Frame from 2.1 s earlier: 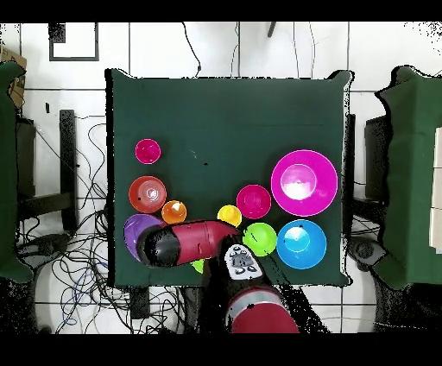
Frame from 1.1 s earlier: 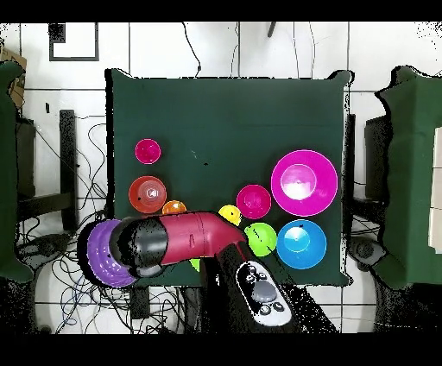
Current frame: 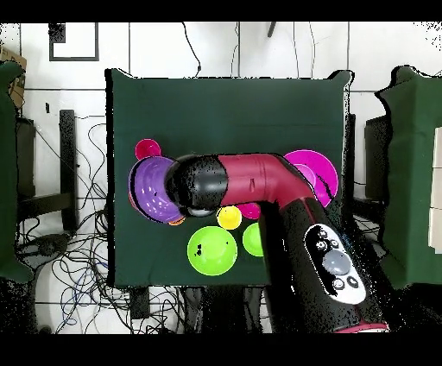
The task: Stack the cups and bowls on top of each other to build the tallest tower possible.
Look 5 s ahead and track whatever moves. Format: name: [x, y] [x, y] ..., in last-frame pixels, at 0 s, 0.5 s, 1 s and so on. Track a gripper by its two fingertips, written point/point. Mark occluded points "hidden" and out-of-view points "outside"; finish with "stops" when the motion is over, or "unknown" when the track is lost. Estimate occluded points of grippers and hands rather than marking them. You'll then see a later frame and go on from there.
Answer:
purple bowl: [164, 189] [178, 177] [191, 164] [201, 164] [214, 165] [217, 155] [202, 148] [195, 146] [199, 140] [208, 137] [215, 138]
gripper: [189, 187]/[189, 187] [205, 169]/[205, 169] [214, 155]/[214, 155] [221, 160]/[221, 160] [241, 160]/[241, 160] [240, 144]/[240, 144] [223, 139]/[223, 139] [212, 135]/[212, 135] [222, 129]/[222, 129] [231, 125]/[231, 125] [237, 128]/[237, 128]

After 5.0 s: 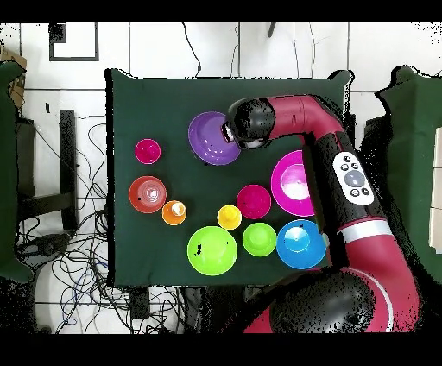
purple bowl: [215, 138] [224, 137] stops
gripper: [237, 128]/[237, 128] [234, 132]/[247, 126] [233, 134]/[245, 129] [217, 159]/[230, 152] [200, 177]/[213, 169] [192, 181]/[204, 173] [184, 191]/[196, 184] [188, 201]/[199, 195] [191, 209]/[203, 202] [182, 213]/[194, 206] [176, 214]/[187, 207]

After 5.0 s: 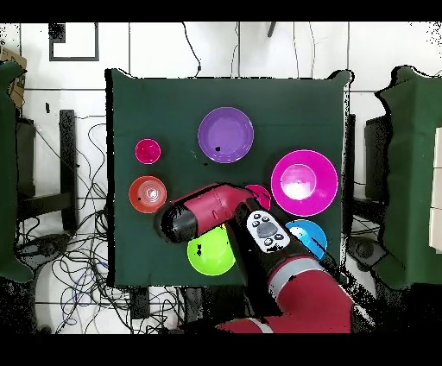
gripper: [176, 214]/[187, 207] [176, 221]/[187, 214] [179, 230]/[190, 223] [178, 230]/[189, 223] [178, 216]/[190, 210] [176, 205]/[189, 201] [175, 205]/[187, 200] [170, 208]/[182, 203] [171, 214]/[183, 209] [180, 217]/[192, 213] [184, 216]/[196, 211]

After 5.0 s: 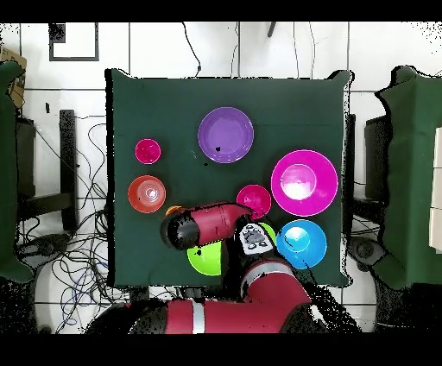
small orange cup: [176, 218] [178, 218] [175, 218] [170, 214] [171, 213] [172, 213] [171, 213] [169, 214] [168, 215] [170, 214] [180, 214]
gripper: [184, 216]/[196, 211] [184, 218]/[196, 213] [182, 217]/[194, 212] [178, 210]/[190, 206] [179, 205]/[191, 200] [178, 208]/[190, 204] [174, 212]/[186, 207] [178, 211]/[179, 210] [178, 211]/[178, 211] [180, 208]/[180, 208] [192, 209]/[192, 209]

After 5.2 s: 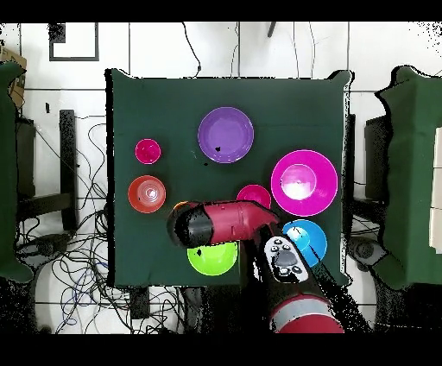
small orange cup: [184, 214] [194, 202] [198, 182] [203, 164] [218, 152] [221, 148] [218, 148] [217, 148] [220, 143] [223, 138] [224, 136]
gripper: [197, 209]/[197, 209] [208, 195]/[208, 195] [210, 177]/[210, 177] [216, 159]/[216, 159] [231, 147]/[231, 147] [232, 142]/[232, 142] [227, 144]/[227, 144] [226, 144]/[226, 144] [229, 138]/[229, 138] [233, 133]/[233, 133] [232, 132]/[232, 132]

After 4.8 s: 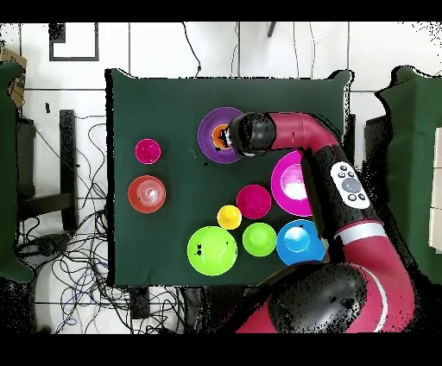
gripper: [233, 132]/[233, 132] [233, 132]/[233, 132] [233, 132]/[233, 132] [231, 133]/[234, 132] [225, 138]/[237, 134] [224, 148]/[236, 143] [228, 162]/[242, 157] [218, 166]/[233, 160] [186, 175]/[199, 168] [174, 185]/[187, 179] [172, 194]/[185, 188]

